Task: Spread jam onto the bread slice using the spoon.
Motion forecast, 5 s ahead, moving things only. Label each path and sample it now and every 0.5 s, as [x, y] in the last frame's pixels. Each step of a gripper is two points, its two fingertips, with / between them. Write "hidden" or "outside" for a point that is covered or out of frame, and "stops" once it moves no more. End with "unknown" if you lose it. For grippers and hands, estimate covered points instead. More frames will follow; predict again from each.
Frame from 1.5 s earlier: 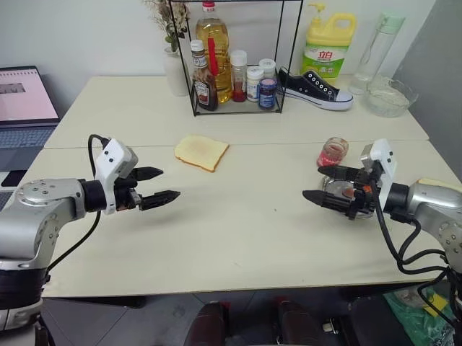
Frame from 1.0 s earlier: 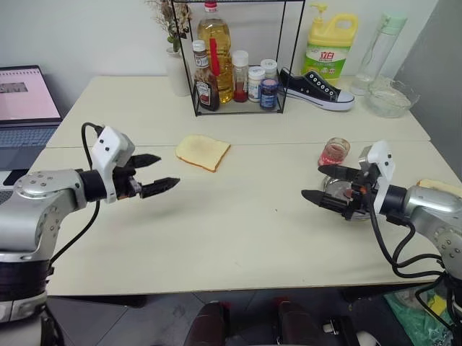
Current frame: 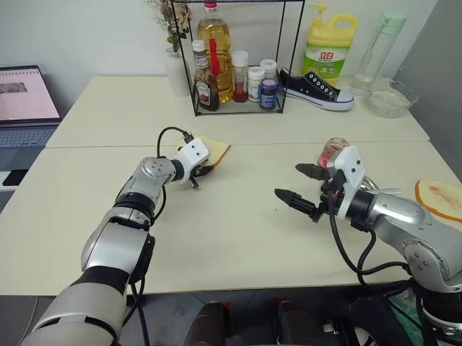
white bread slice: [202, 152] [222, 184] [243, 216] [240, 217] [240, 217] stops
metal spoon: [370, 193] [370, 193] [370, 193] [370, 193] [370, 193] [370, 193] [370, 193] [367, 192] [366, 188] [360, 166] [356, 143]
jam-stained bread slice: [444, 200] [444, 200] [444, 200] [444, 200] [454, 211] hidden hidden hidden hidden hidden hidden
left gripper: [206, 161]/[214, 167] [221, 195]/[225, 200] [235, 228]/[235, 233] [229, 228]/[225, 244] [230, 189]/[231, 222] [275, 167]/[284, 203] [292, 171]/[300, 209] [289, 172]/[297, 208] [290, 168]/[298, 206] [270, 149]/[282, 183] [264, 142]/[277, 174]
right gripper: [295, 166]/[274, 190] [296, 181]/[279, 209] [296, 197]/[283, 228] [297, 205]/[284, 235] [347, 199]/[326, 217] [381, 192]/[377, 195] [395, 180]/[392, 186] [386, 174]/[386, 181] [385, 175]/[386, 181] [379, 146]/[380, 151] [365, 120]/[366, 125]

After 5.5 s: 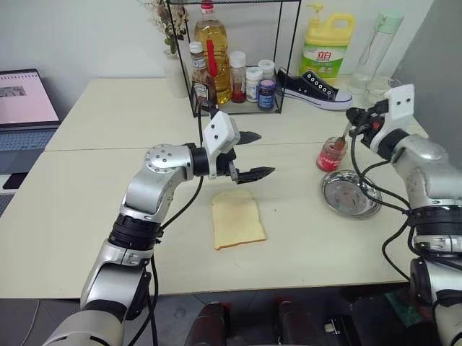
metal spoon: [345, 134] [338, 142] [343, 136] [356, 128] [361, 114] [327, 110] [260, 155] [247, 176] [234, 197] [230, 199] [229, 204]
left gripper: [261, 137]/[275, 169] [263, 137]/[277, 169] [265, 137]/[278, 170] [266, 138]/[279, 171] [258, 143]/[270, 175] [221, 160]/[233, 192] [195, 190]/[211, 223] [185, 204]/[203, 238] [175, 219]/[194, 252] stops
right gripper: [347, 111]/[348, 115] [337, 124]/[338, 128] [351, 118]/[351, 123] [371, 107]/[372, 112] [384, 91]/[385, 97] [354, 86]/[354, 93] [276, 130]/[277, 135] [253, 150]/[254, 154] [230, 170]/[230, 174] [222, 181]/[222, 186] [217, 195]/[217, 200]

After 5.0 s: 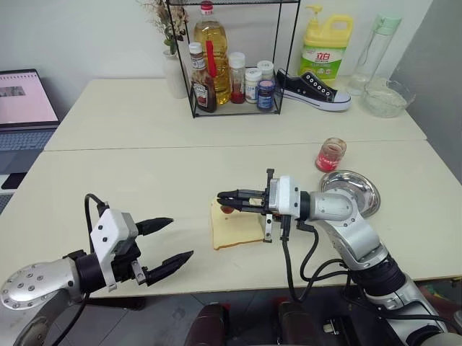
metal spoon: [229, 204] [231, 208] [232, 210] [234, 204] [239, 195] [239, 199] [246, 196] [239, 209] [241, 205] [243, 207] [242, 220]
left gripper: [174, 220]/[193, 251] [178, 214]/[198, 246] [179, 210]/[198, 242] [178, 211]/[197, 243] [178, 212]/[196, 244] [178, 212]/[197, 244] [178, 211]/[198, 244] [179, 210]/[198, 242] [179, 215]/[198, 247] stops
right gripper: [217, 195]/[217, 200] [221, 201]/[221, 206] [223, 205]/[223, 210] [228, 190]/[228, 194] [242, 164]/[242, 168] [242, 169]/[242, 173] [248, 170]/[248, 173] [241, 180]/[241, 183] [242, 179]/[243, 182] [243, 180]/[244, 183] [240, 190]/[240, 194]

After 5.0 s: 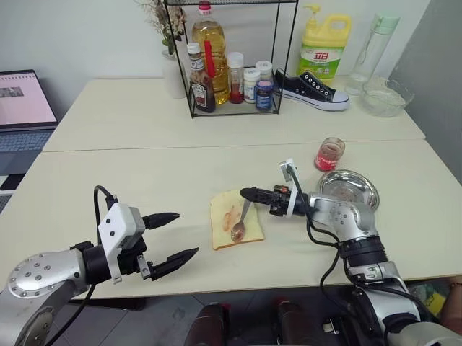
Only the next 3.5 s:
metal spoon: [242, 220] [236, 201] [239, 190] [291, 163] [378, 177] [372, 185] [369, 188] [367, 187]
left gripper: [180, 215]/[199, 248] [180, 215]/[199, 247] [180, 213]/[199, 246] [225, 167]/[239, 203] [286, 169]/[292, 204] [295, 175]/[298, 210] [294, 178]/[297, 213] [224, 171]/[231, 200]
right gripper: [240, 190]/[240, 194] [238, 173]/[238, 176] [243, 162]/[243, 165] [303, 131]/[304, 135] [401, 157]/[401, 162] [393, 170]/[393, 176] [401, 169]/[403, 180] [430, 142]/[401, 143]

